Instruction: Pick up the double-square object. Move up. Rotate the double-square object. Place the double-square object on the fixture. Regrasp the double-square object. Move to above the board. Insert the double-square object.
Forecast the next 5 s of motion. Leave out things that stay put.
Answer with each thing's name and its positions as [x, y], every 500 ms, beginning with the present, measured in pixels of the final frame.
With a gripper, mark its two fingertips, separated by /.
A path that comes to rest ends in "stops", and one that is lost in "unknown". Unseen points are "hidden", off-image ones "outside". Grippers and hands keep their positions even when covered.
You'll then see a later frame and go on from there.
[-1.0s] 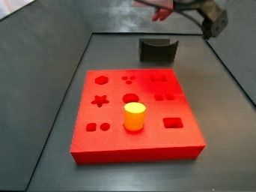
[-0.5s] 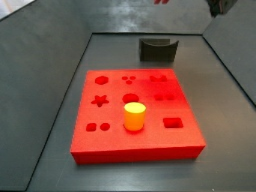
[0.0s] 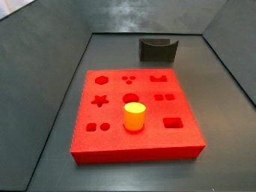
red double-square peg: hidden hidden [138, 0] [132, 0] [133, 3] [146, 12] [160, 30] [169, 51] [174, 63] [174, 68] [171, 71]
gripper: outside outside outside outside outside outside [173, 25]/[150, 26] [177, 47]/[157, 49] [181, 57]/[162, 59] [182, 63]/[164, 64] [179, 66]/[161, 67]

